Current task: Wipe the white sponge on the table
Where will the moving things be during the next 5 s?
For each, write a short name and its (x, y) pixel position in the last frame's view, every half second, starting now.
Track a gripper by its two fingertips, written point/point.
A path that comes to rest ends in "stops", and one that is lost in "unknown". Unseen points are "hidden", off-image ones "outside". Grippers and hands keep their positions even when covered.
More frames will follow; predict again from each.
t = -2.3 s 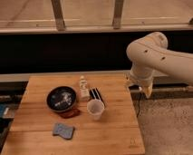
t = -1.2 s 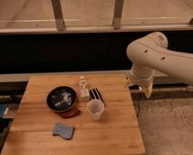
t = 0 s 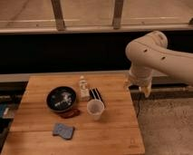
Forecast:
robot's right gripper: (126, 88)/(147, 95) (102, 88)/(123, 91) (75, 102)/(96, 98) (72, 105)/(92, 100) (68, 113)/(88, 107) (57, 125)/(75, 117) (55, 130)/(73, 122) (55, 132)/(73, 124) (56, 133)/(73, 125) (59, 132)/(76, 125) (62, 133)/(77, 127)

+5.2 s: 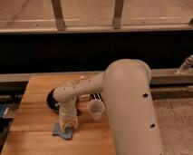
blue-grey sponge: (63, 131) (59, 133) (65, 135) (74, 132) (72, 126) (61, 133) (67, 139) (79, 139) (80, 132) (71, 125) (59, 131)
robot's right gripper: (64, 133)/(75, 128) (67, 131)/(68, 130) (72, 133)/(74, 133) (83, 130)/(85, 129) (79, 122)/(80, 122) (67, 130)/(68, 129) (72, 138)/(73, 138) (89, 138)/(90, 137) (88, 131)/(90, 130) (79, 122)/(81, 121) (67, 126)/(68, 126)

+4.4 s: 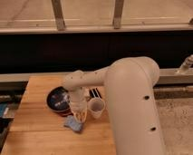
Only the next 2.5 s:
blue-grey sponge: (74, 124) (61, 129) (56, 136) (66, 142) (75, 135) (72, 128)
robot's right gripper: (81, 123)/(82, 122) (70, 125)/(71, 124) (60, 134)/(62, 133) (74, 140)/(75, 139) (84, 135)/(85, 134) (81, 127)/(83, 126)

